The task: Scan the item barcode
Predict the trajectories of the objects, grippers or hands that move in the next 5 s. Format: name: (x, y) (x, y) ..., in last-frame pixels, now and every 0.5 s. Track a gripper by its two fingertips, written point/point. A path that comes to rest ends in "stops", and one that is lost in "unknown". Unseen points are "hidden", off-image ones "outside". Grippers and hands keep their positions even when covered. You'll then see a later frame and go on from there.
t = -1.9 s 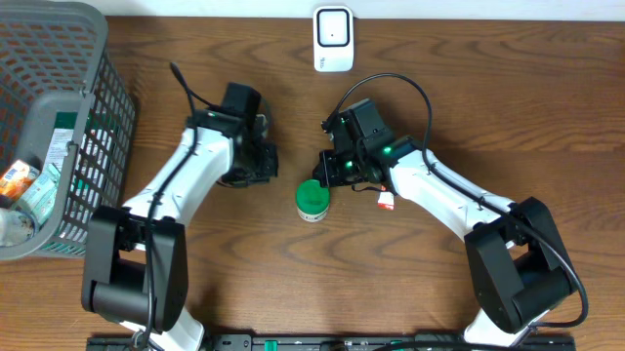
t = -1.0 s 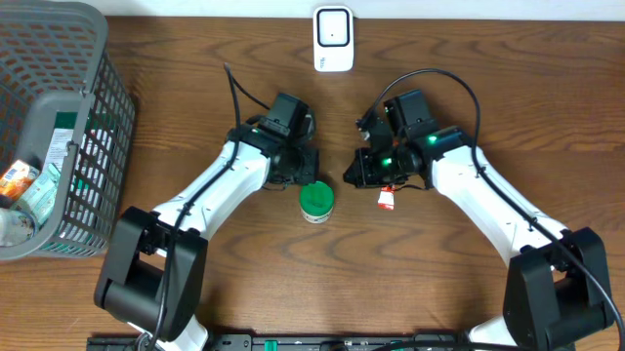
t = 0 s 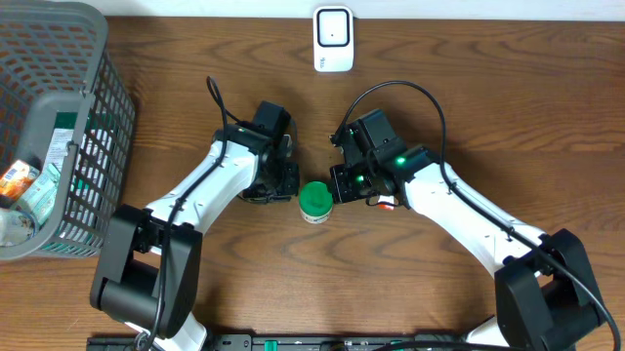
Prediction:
jar with green lid: (315, 202) (315, 202) (315, 202) (315, 202) (315, 202) (320, 200) (333, 211) (344, 229) (332, 225) (340, 225) (330, 225)
robot's left gripper: (284, 197)/(288, 196) (285, 196)/(290, 196) (285, 195)/(290, 195) (285, 195)/(290, 195) (284, 194)/(289, 194) (284, 194)/(289, 193) (287, 188)/(292, 187) (288, 185)/(293, 184) (272, 183)/(299, 181) (265, 180)/(301, 178) (265, 180)/(301, 178)
robot's right gripper: (329, 188)/(329, 188) (332, 180)/(332, 180) (325, 187)/(325, 187) (332, 185)/(332, 185) (324, 187)/(324, 187) (339, 188)/(339, 188) (359, 201)/(359, 201) (362, 193)/(363, 192) (358, 181)/(402, 181) (367, 176)/(411, 177) (367, 176)/(412, 177)

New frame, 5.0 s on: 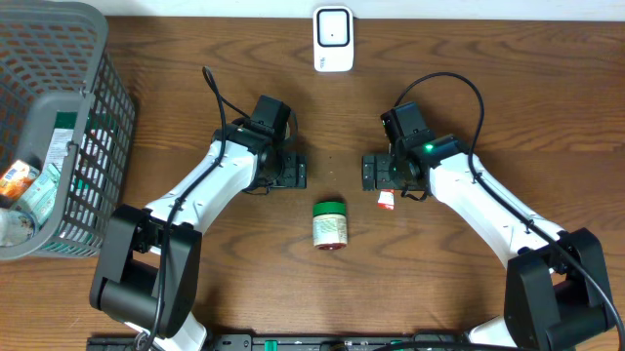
robot's left gripper: (265, 180)/(301, 178) (265, 180)/(302, 178) (265, 180)/(302, 178) (265, 180)/(302, 178) (265, 180)/(302, 178) (264, 180)/(302, 178) (248, 173)/(286, 175) (250, 172)/(288, 173) (265, 177)/(269, 177) (175, 50)/(204, 43) outside/(26, 65)
robot's right gripper: (367, 176)/(412, 177) (367, 176)/(412, 177) (367, 176)/(412, 177) (367, 176)/(412, 177) (367, 176)/(412, 177) (367, 176)/(412, 177) (367, 176)/(412, 177) (363, 176)/(406, 177) (391, 164)/(398, 165) (366, 128)/(408, 128) (313, 156)/(358, 143)

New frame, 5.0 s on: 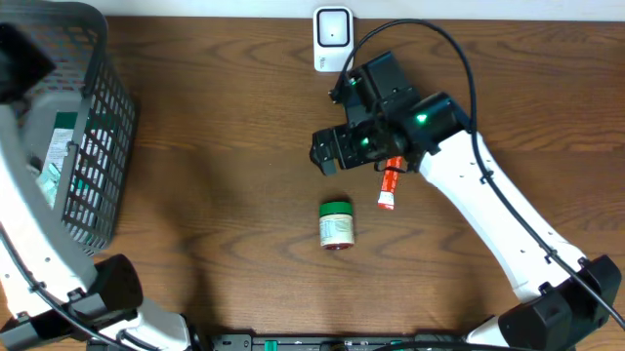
robot's left gripper: outside/(26, 65) outside/(0, 108) (7, 156)/(29, 133) (14, 174)/(19, 149) (32, 183)/(26, 162) (28, 186)/(21, 168) (26, 183)/(19, 169) (26, 183)/(18, 165) (11, 174)/(1, 152) (22, 179)/(11, 156) (23, 180)/(15, 162)

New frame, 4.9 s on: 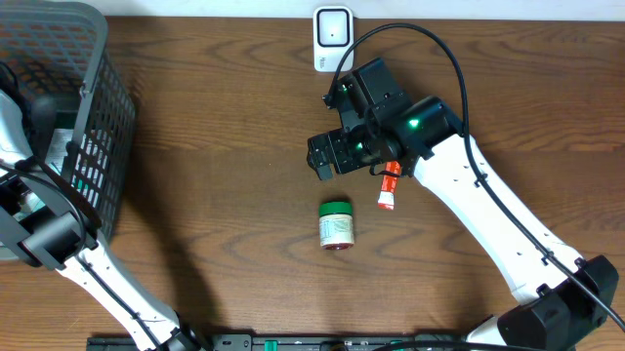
robot's left gripper: (21, 180)/(11, 158) (28, 180)/(23, 169) (12, 166)/(9, 158) outside (113, 115)/(126, 105) (162, 128)/(175, 122) (256, 124)/(268, 123) (363, 166)/(374, 169) (415, 196)/(424, 203) (412, 192)/(421, 199) (399, 187)/(427, 209)
robot's right gripper: (310, 160)/(356, 146) (310, 160)/(356, 146) (310, 160)/(356, 146) (310, 160)/(356, 146) (310, 160)/(356, 146) (319, 142)/(365, 132) (463, 113)/(506, 137) (512, 117)/(551, 150) stops

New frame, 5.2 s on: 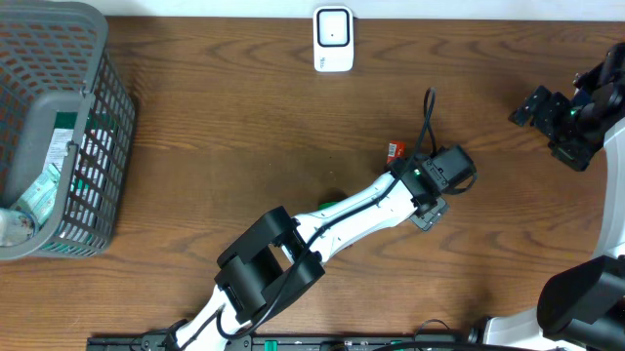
robot's left gripper: (399, 185)/(427, 210) (410, 174)/(411, 175) (278, 80)/(280, 80) (26, 100)/(41, 82) outside outside (18, 197)/(29, 172) (59, 175)/(72, 152) (5, 188)/(27, 153) outside outside/(10, 211)

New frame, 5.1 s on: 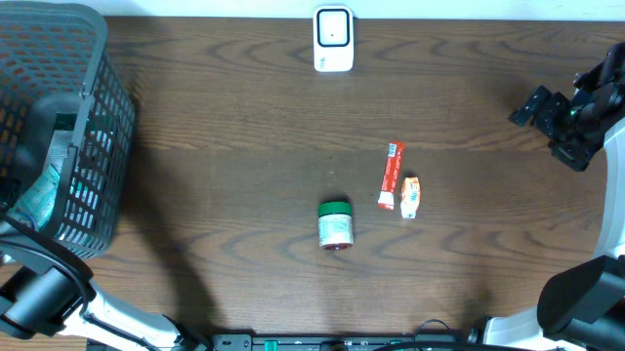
white round tub with blue label: (13, 227) hidden hidden hidden hidden hidden hidden (41, 198) hidden (190, 88) (306, 133)
robot's left gripper: outside/(15, 206) (20, 200)/(47, 168) (58, 187)/(86, 159) (62, 178)/(88, 148) (23, 191)/(52, 152) (37, 239)/(65, 197) (59, 242)/(82, 206) (15, 200)/(37, 163) outside (163, 100)/(205, 77) (294, 135)/(335, 134)

